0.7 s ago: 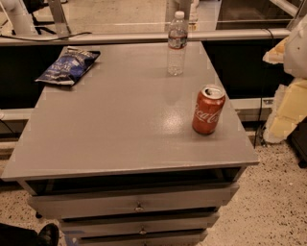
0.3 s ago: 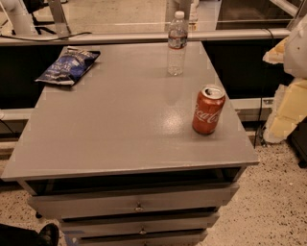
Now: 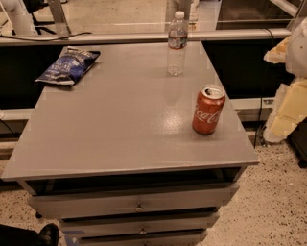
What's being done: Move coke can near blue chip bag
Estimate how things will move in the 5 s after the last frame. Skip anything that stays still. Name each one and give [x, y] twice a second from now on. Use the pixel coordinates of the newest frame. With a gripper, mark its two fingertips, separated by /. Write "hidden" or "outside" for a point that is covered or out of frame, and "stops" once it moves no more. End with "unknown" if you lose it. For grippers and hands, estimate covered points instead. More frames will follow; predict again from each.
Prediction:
red coke can: [208, 110] [208, 110] [208, 110] [208, 110] [208, 110] [208, 110] [203, 103] [196, 88] [187, 76] [167, 71] [131, 64]
robot gripper: [270, 140]/[265, 58] [254, 147]/[261, 75] [235, 145]/[251, 84] [215, 139]/[237, 88] [200, 135]/[223, 93] [192, 127]/[208, 99] [189, 113]/[198, 93] [183, 94]/[191, 77] [174, 82]/[183, 65] [155, 77]/[164, 61] [119, 70]/[128, 54]

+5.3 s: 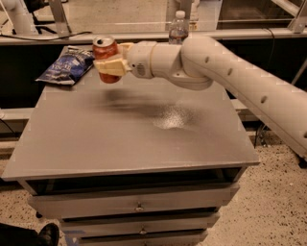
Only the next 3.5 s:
red coke can: [107, 60] [92, 61] [87, 64] [86, 66] stops
robot gripper: [95, 65]/[105, 50] [80, 66]/[91, 52] [76, 69]/[86, 55] [74, 70]/[84, 56] [73, 71]/[84, 57] [71, 76]/[88, 55] [84, 84]/[112, 52] [98, 88]/[130, 51]

